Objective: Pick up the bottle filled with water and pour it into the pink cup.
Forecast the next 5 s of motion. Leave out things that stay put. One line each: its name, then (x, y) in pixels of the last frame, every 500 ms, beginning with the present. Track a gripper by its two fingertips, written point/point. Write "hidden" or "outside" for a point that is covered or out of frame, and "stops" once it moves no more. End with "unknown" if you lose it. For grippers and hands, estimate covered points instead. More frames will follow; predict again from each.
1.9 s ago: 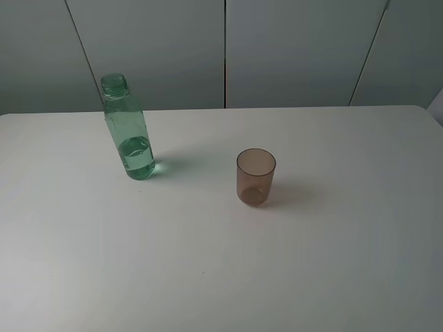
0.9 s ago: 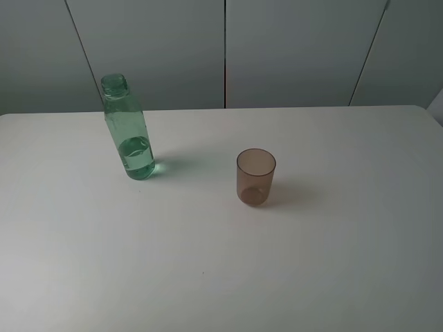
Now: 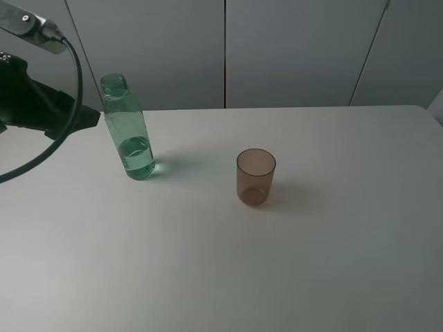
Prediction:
green transparent bottle: (128, 129) (128, 129) (128, 129) (128, 129) (128, 129) (131, 127) (143, 114) (166, 68) (198, 49) (226, 69) (244, 95)
black robot gripper: (100, 114)/(73, 101) (98, 138)/(54, 122) (120, 156)/(71, 139) (130, 159)/(85, 140) (146, 153)/(104, 134) (156, 146)/(116, 131) (162, 130)/(126, 117) (184, 86)/(149, 68) (210, 69)/(184, 42) (229, 89)/(229, 52) (241, 111)/(255, 73)

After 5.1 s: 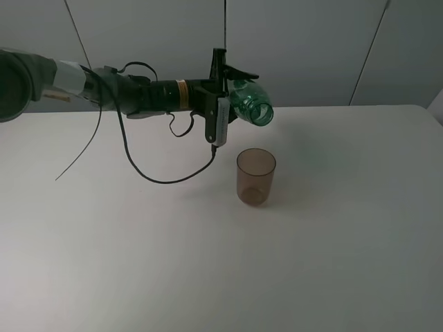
green transparent bottle: (247, 100) (248, 109) (248, 108) (251, 107) (252, 99) (254, 93) (254, 90) (255, 88) (255, 86) (256, 81) (257, 74)
black robot gripper: (242, 114)/(259, 77) (242, 115)/(261, 81) (243, 112)/(263, 84) (247, 110)/(267, 83) (250, 99)/(268, 74) (255, 91)/(271, 67) (257, 88)/(274, 65) (260, 85)/(276, 63) (262, 82)/(279, 61) (262, 81)/(278, 57) (260, 78)/(275, 48)

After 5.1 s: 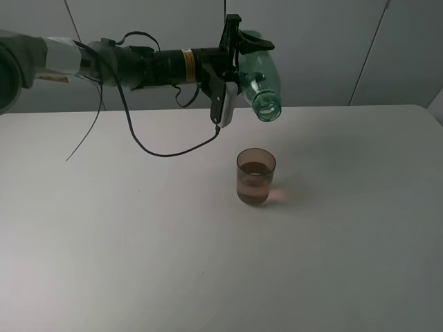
green transparent bottle: (258, 73) (219, 43) (108, 46) (110, 74) (112, 103) (116, 116) (118, 116) (116, 117) (114, 118) stops
black robot gripper: (260, 78)/(275, 46) (222, 68)/(198, 40) (138, 71)/(96, 59) (138, 96)/(98, 87) (138, 121)/(101, 115) (141, 130)/(104, 124) (141, 131)/(105, 123) (140, 138)/(102, 128) (139, 145)/(98, 134) (138, 153)/(94, 141) (119, 159)/(75, 142)

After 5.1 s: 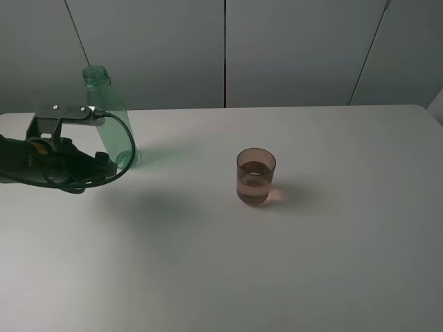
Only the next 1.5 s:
black robot gripper: (113, 160)/(70, 142) (47, 123)/(13, 112) outside outside

